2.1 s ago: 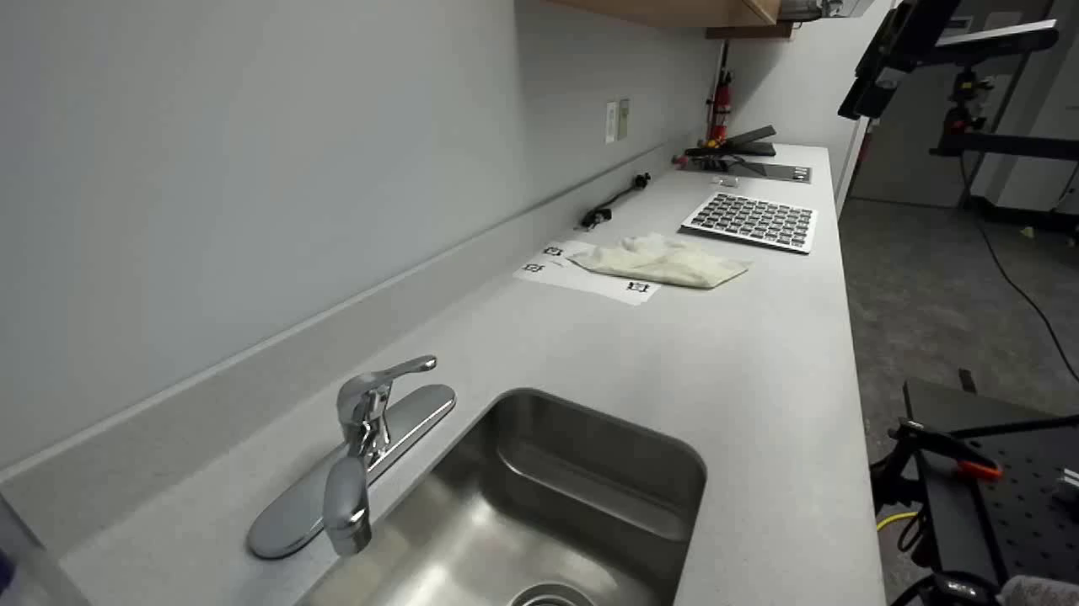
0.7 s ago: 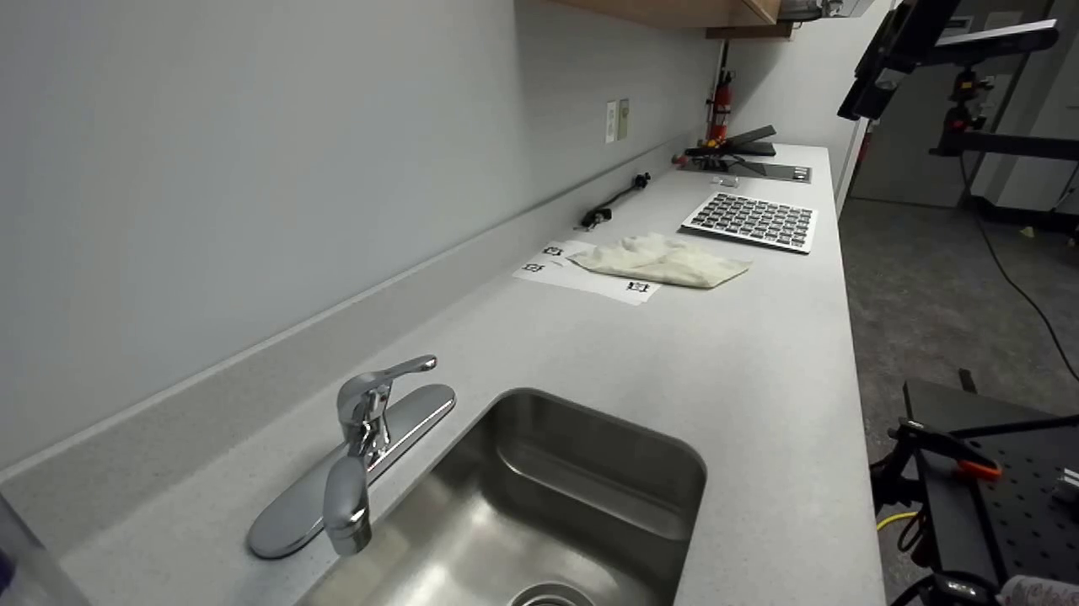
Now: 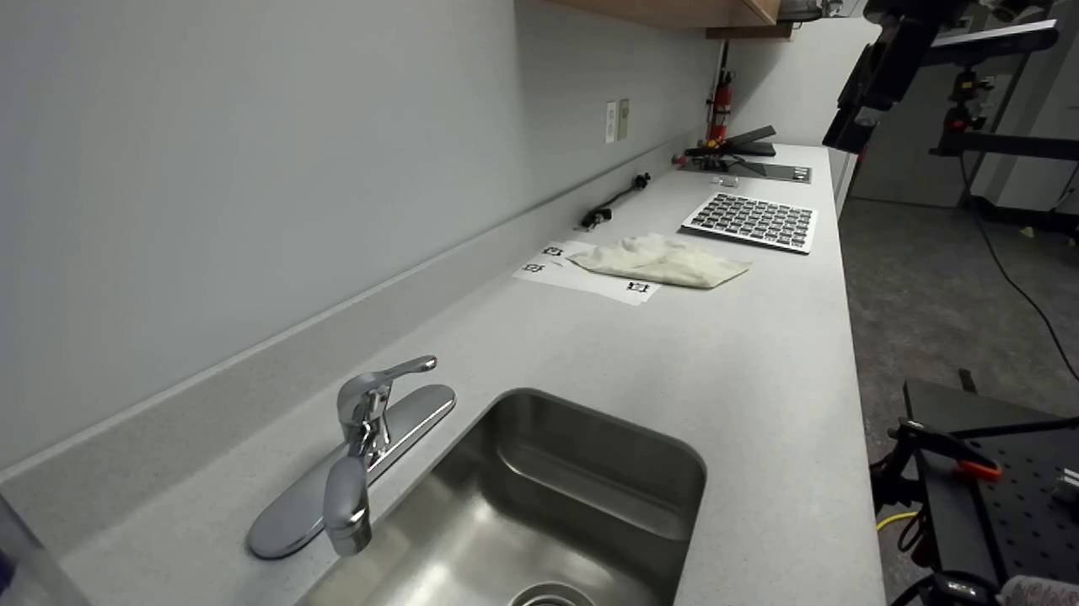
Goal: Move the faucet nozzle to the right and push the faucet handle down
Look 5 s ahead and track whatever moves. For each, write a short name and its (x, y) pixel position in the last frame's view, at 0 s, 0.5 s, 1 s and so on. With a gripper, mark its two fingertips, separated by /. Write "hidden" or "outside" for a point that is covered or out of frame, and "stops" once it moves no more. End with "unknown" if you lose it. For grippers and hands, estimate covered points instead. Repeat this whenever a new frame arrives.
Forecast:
gripper: (834, 147)/(846, 153) (800, 201)/(814, 215) (753, 237)/(767, 262) (691, 262)/(702, 292) (685, 266)/(696, 296) (684, 270)/(695, 301) (654, 299)/(671, 336) (596, 333)/(606, 376) (539, 351)/(531, 396) (496, 367)/(471, 415) (451, 385)/(406, 434)

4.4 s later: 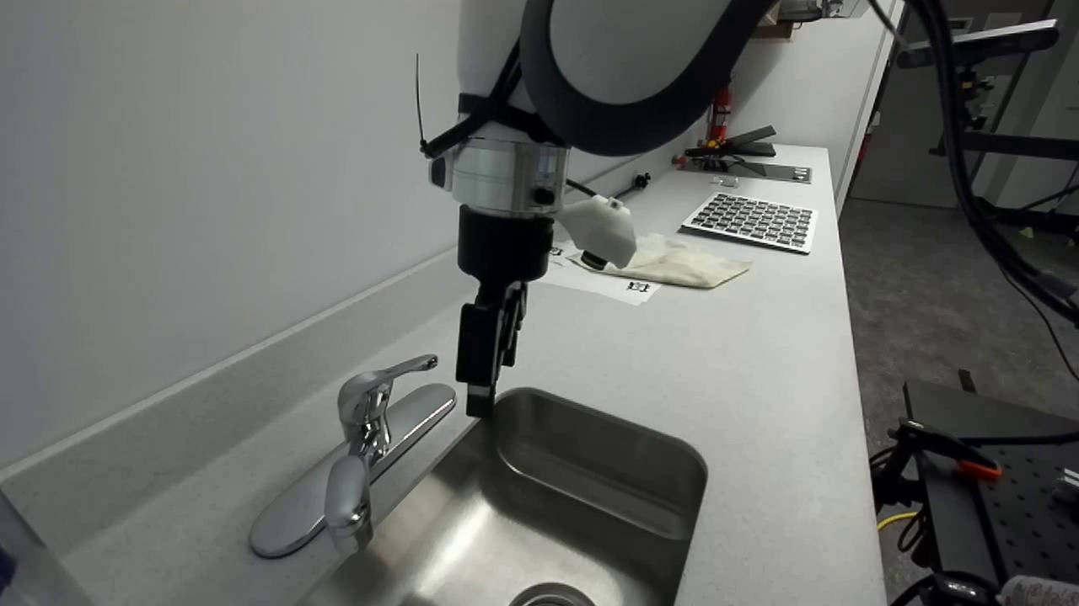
chrome faucet nozzle: (347, 495) (347, 495) (347, 495) (347, 495) (349, 494) (362, 487) (394, 467) (427, 445) (463, 401) (472, 371) (470, 361)
gripper: (504, 364)/(482, 412) (461, 383)/(420, 432) (415, 382)/(353, 427) (401, 409)/(329, 458) (395, 422)/(319, 474) (395, 433)/(318, 487) (411, 430)/(339, 483) (469, 409)/(413, 458) (536, 371)/(503, 417) (559, 340)/(540, 389) (553, 316)/(536, 365)

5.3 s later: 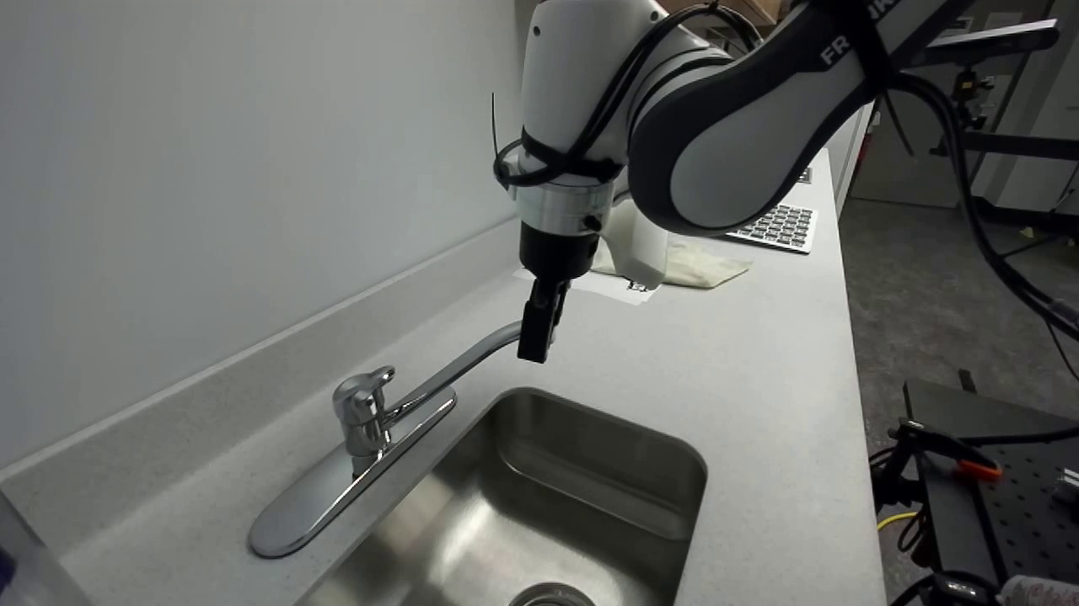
gripper: (552, 315)/(535, 365) (557, 318)/(537, 366) (547, 282)/(527, 329) (538, 232)/(518, 268) (565, 187)/(549, 211) (586, 173)/(579, 193) (587, 200)/(584, 226) (552, 217)/(548, 251) (481, 244)/(467, 286) (413, 271)/(392, 323) (397, 302)/(384, 362)

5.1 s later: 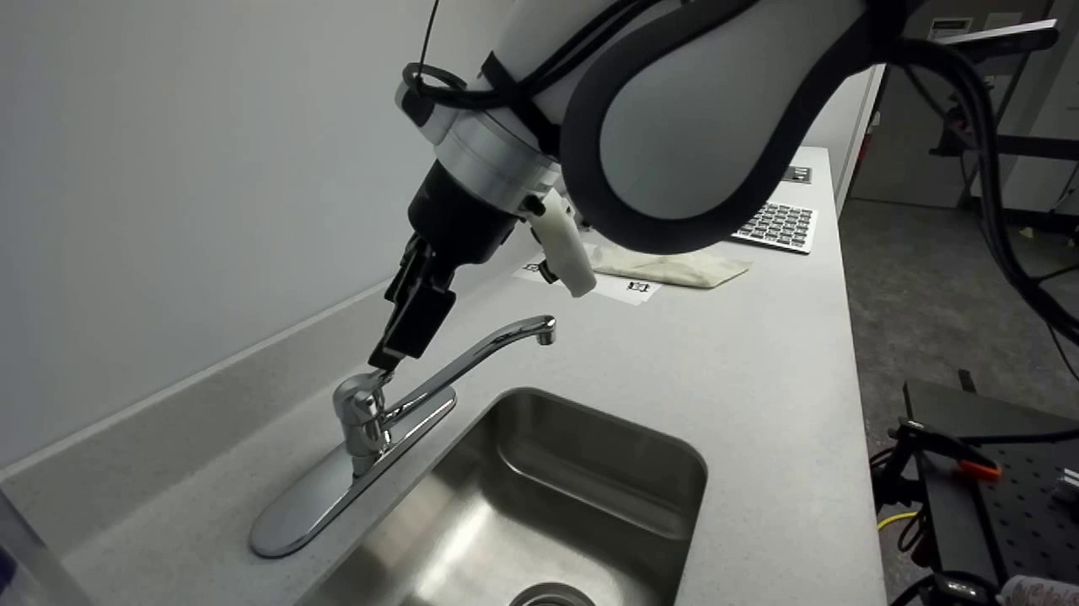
gripper: (393, 302)/(380, 363) (373, 306)/(362, 370) (387, 319)/(376, 382) (413, 313)/(403, 373) (421, 308)/(409, 366) (397, 270)/(378, 326) (401, 214)/(375, 262) (469, 206)/(446, 241) (546, 217)/(535, 245) (577, 218)/(570, 245) (582, 222)/(575, 249)

